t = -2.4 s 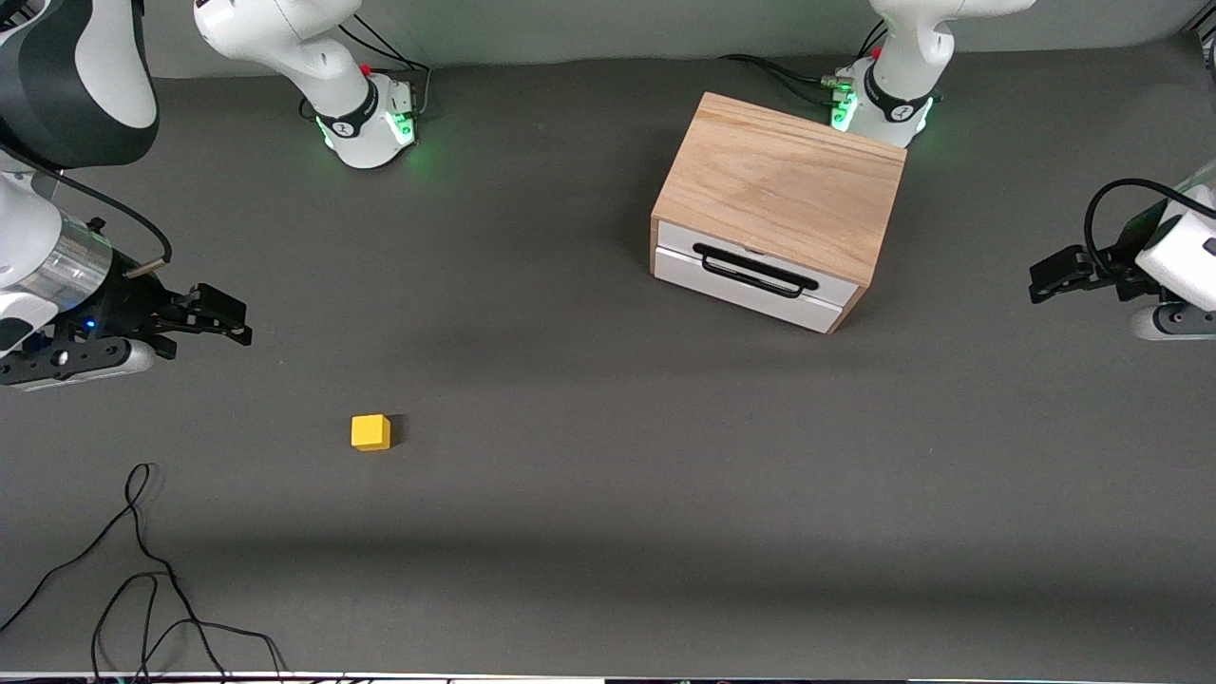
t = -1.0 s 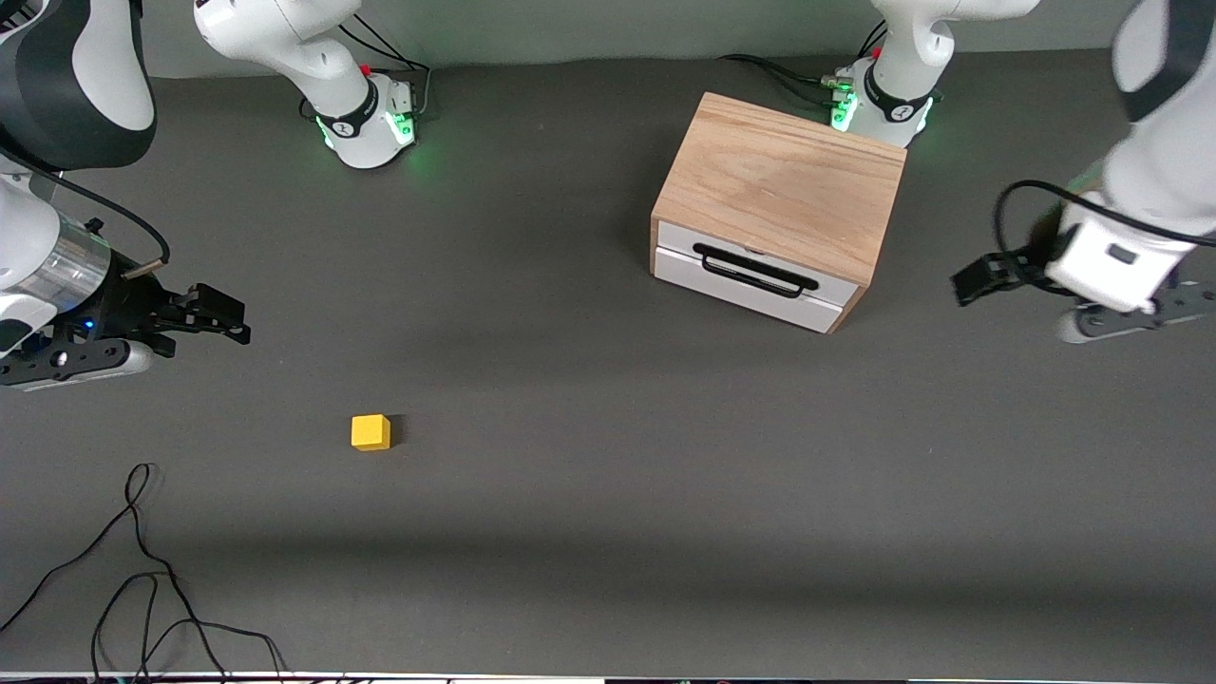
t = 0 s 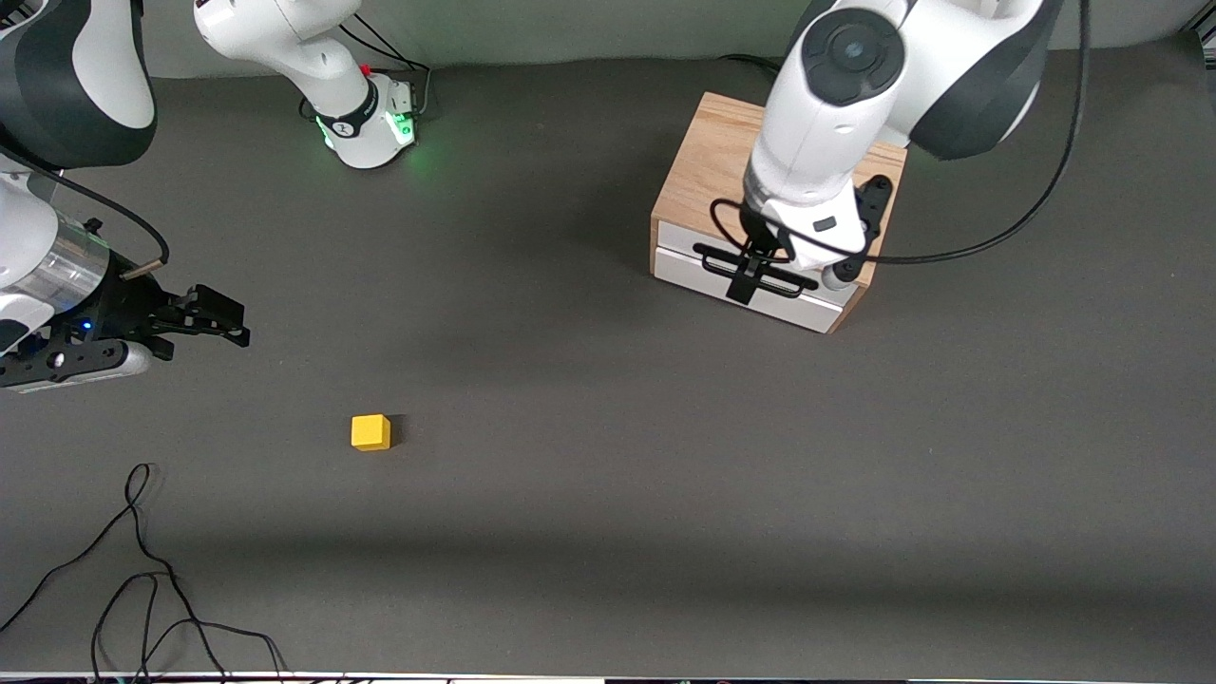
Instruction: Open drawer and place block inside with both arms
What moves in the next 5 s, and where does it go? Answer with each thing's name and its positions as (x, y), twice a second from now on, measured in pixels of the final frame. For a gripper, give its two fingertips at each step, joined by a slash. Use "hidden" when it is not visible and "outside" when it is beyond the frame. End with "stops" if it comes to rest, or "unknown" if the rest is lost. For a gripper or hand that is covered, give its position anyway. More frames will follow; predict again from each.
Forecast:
white-fronted wooden drawer: (769, 230) (769, 230) (769, 230) (769, 230) (769, 230) (769, 230) (769, 230) (769, 230) (767, 237) (761, 250) (755, 267)
robot's left gripper: (740, 292)/(767, 234) (742, 283)/(764, 222) (742, 290)/(763, 233) (734, 304)/(754, 250) (732, 310)/(751, 257) (730, 316)/(749, 265) (729, 320)/(748, 270) (728, 326)/(746, 277) (723, 338)/(742, 289) (716, 353)/(736, 304) (706, 372)/(726, 324)

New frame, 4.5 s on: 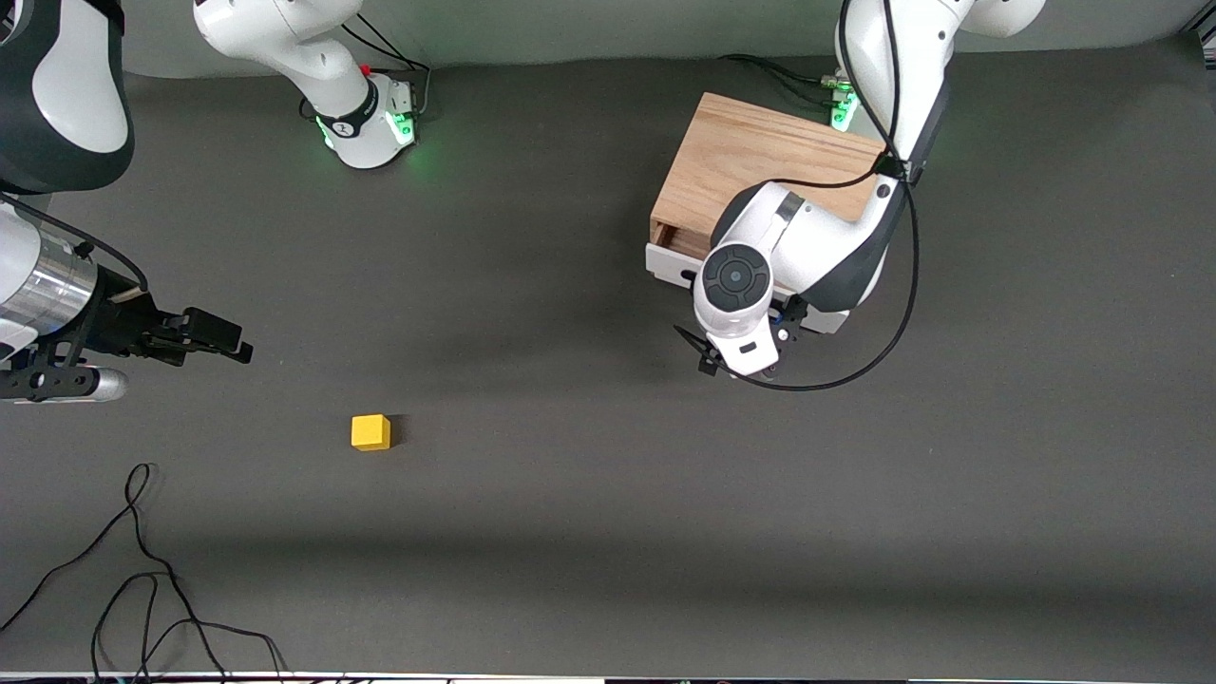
white-fronted wooden drawer: (760, 251) (754, 268) (745, 290) (735, 312) stops
robot's left gripper: (715, 354)/(735, 306) (705, 374)/(726, 325) (696, 399)/(716, 350) (686, 425)/(707, 376) (719, 461)/(741, 407) (839, 423)/(882, 373) (998, 342)/(1062, 312) (1033, 303)/(1104, 286) (1031, 305)/(1112, 301) stops

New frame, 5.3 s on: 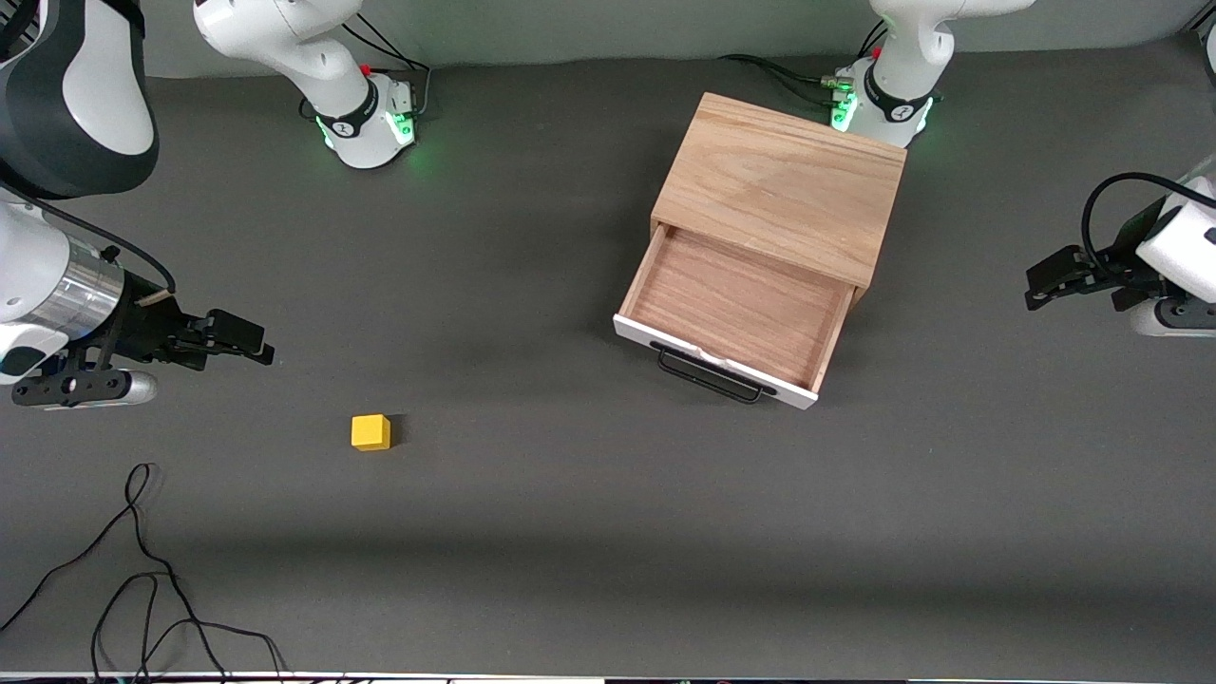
yellow block: (371, 433) (371, 433) (371, 433) (371, 433) (371, 433) (371, 433) (371, 433) (379, 428) (396, 418) (413, 408) (498, 368)
robot's right gripper: (208, 363)/(270, 358) (207, 363)/(269, 358) (221, 374)/(285, 366) (316, 373)/(381, 365) (296, 405)/(358, 403) (282, 406)/(339, 408) (333, 417)/(384, 419) (345, 428)/(395, 429) (356, 431)/(385, 431) (358, 423)/(390, 424) (478, 354)/(512, 360)

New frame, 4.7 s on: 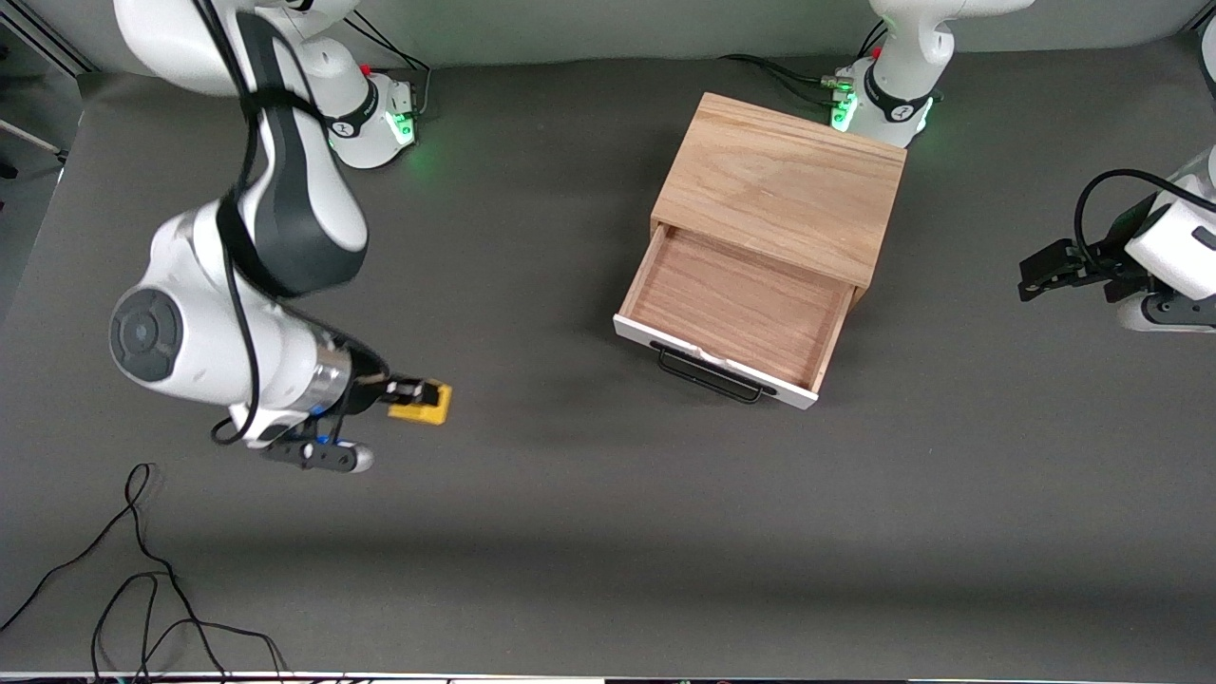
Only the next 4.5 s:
yellow block: (422, 403) (573, 334) (712, 275) (718, 305) (711, 319) stops
robot's right gripper: (401, 396)/(434, 400) (581, 294)/(617, 302) (697, 263)/(731, 271) (703, 292)/(735, 300) (692, 303)/(726, 313) (682, 307)/(734, 322) (685, 304)/(744, 317) (613, 341)/(678, 351) (558, 381)/(624, 390) (350, 437)/(414, 449)

